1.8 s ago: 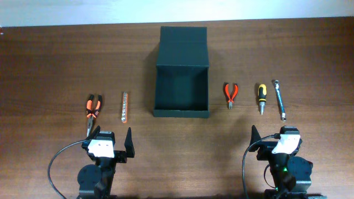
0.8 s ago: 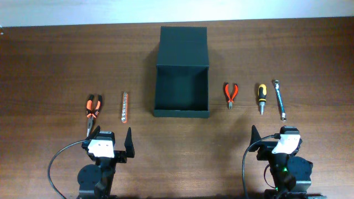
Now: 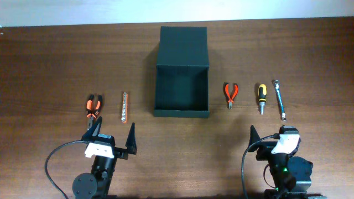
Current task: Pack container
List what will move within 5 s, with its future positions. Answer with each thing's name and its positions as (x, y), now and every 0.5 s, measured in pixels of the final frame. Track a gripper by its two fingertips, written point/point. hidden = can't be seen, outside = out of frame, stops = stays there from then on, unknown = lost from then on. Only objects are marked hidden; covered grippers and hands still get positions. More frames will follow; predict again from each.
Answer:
silver wrench: (280, 101) (280, 101) (280, 101) (280, 101) (280, 101) (280, 101) (280, 101) (280, 101) (281, 101) (282, 100) (281, 74)
robot's left gripper: (102, 118)/(133, 123) (94, 107)/(127, 112) (105, 75)/(135, 82) (112, 77)/(139, 83) (107, 72)/(135, 78) (112, 78)/(138, 83) (112, 81)/(138, 87) stops
robot's right gripper: (253, 127)/(281, 127) (262, 118)/(291, 120) (257, 98)/(286, 104) (255, 100)/(277, 104) (274, 100)/(295, 103) (270, 106)/(287, 107) (271, 107)/(286, 106) (276, 107)/(285, 107) (279, 110)/(283, 110) (281, 109)/(282, 109) (283, 83)/(283, 83)

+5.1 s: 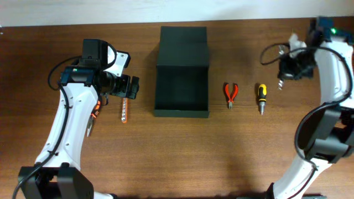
silver wrench: (281, 68) (214, 61) (176, 60) (182, 68) (185, 71) (186, 73) (185, 83) (184, 90) stops
robot's right gripper: (279, 77)/(279, 77) (213, 60)/(213, 60) (180, 69)/(180, 69) (191, 80)/(191, 80) (193, 72)/(193, 71) (195, 76)/(195, 76) (194, 79)/(195, 73) (184, 81)/(186, 75) (251, 51)/(259, 50) (255, 91)/(263, 92) (252, 100)/(265, 102)

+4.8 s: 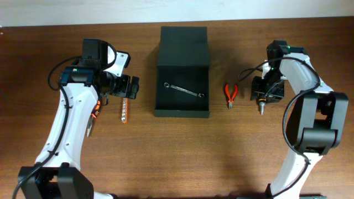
yellow and black screwdriver: (262, 98) (262, 98) (261, 98) (261, 99) (228, 80) hidden (183, 97) (185, 91) (186, 86) (187, 81) (188, 78)
robot's right gripper: (252, 100)/(265, 102) (255, 99)/(268, 101) (256, 103)/(264, 105) (258, 104)/(261, 104) (255, 64)/(259, 64) (188, 84)/(190, 81) (187, 100)/(187, 97) (187, 93)/(187, 91) (192, 89)/(192, 86) (192, 90)/(193, 83) (221, 52)/(231, 46)

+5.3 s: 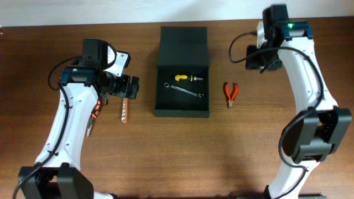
small red cutting pliers: (231, 95) (231, 95) (231, 95) (231, 95) (231, 95) (231, 95) (231, 94) (231, 94) hidden (223, 66) (187, 86)
robot's right gripper: (246, 69)/(258, 70) (234, 97)/(244, 99) (226, 99)/(236, 101) (227, 98)/(237, 99) (226, 98)/(236, 100) (228, 99)/(234, 100) (230, 101)/(233, 101) (232, 100)/(235, 101) (240, 88)/(242, 89) (224, 71)/(226, 71) (190, 87)/(191, 85)

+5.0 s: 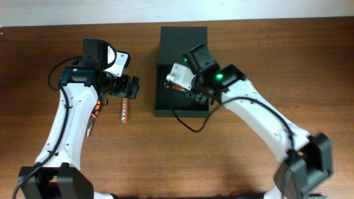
small red cutting pliers: (185, 88) (183, 99) (183, 103) stops
robot's left gripper: (112, 84)/(138, 89) (112, 84)/(138, 89) (112, 84)/(138, 89) (113, 82)/(139, 87) (101, 102)/(128, 100) (74, 109)/(99, 105) (74, 103)/(99, 103) (80, 111)/(104, 109) (83, 115)/(105, 114) (89, 112)/(103, 113) (89, 117)/(105, 118)
robot's right gripper: (190, 88)/(190, 86) (188, 99)/(188, 98) (188, 105)/(187, 99) (184, 65)/(195, 51) (267, 55)/(288, 56) (290, 56)/(310, 61) stops

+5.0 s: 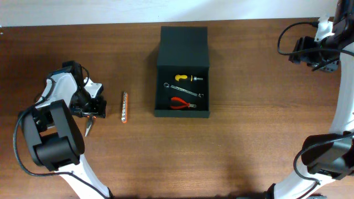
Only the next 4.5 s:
orange and black long-nose pliers: (93, 113) (94, 112) (95, 112) (94, 107) (96, 87) (129, 85) (161, 83) (180, 85) (180, 94) (180, 99)
robot's left gripper: (89, 117)/(105, 118) (92, 115)/(102, 116) (93, 115)/(100, 116) (91, 111)/(99, 112) (92, 90)/(100, 92) (147, 69)/(152, 77) (182, 70)/(182, 79) (182, 82)/(182, 90) (179, 89)/(180, 97) (180, 94)/(181, 105)

